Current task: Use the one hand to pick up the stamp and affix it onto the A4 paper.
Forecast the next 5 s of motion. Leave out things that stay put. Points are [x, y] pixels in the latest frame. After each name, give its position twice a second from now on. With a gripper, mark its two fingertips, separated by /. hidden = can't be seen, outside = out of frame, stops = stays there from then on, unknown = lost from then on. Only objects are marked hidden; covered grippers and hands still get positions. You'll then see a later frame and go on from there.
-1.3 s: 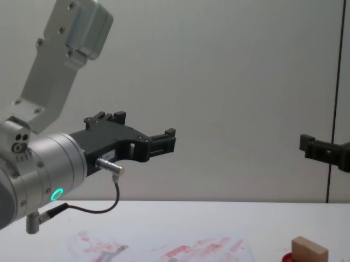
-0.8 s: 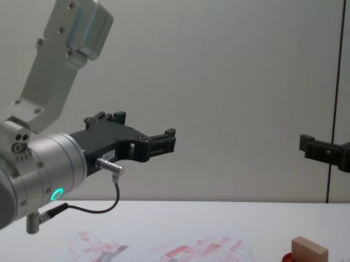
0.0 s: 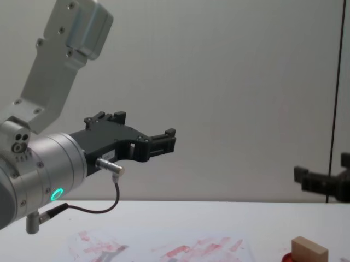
wooden block stamp: [310, 254] [310, 254] [310, 254] [310, 254] [306, 248] [290, 232] [272, 221] hidden hidden hidden [255, 261]
robot's right gripper: [294, 173]/[338, 159] [292, 217]/[331, 199] [290, 247]/[327, 227] [294, 258]/[317, 245] [301, 252]/[309, 247] [283, 228]/[292, 224] [254, 228]/[262, 223] [244, 252]/[252, 246] outside outside outside

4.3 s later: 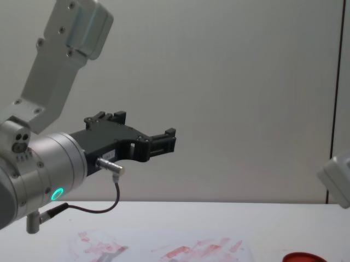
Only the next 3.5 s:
wooden block stamp: hidden hidden [263, 243] [286, 216] [303, 226] [308, 241] [310, 254] [310, 254]
robot's right gripper: outside outside [252, 238]/[260, 233] [277, 211]/[286, 207] [298, 228]/[307, 223] [302, 242]/[311, 237] [300, 256]/[313, 247] [291, 243]/[320, 227]

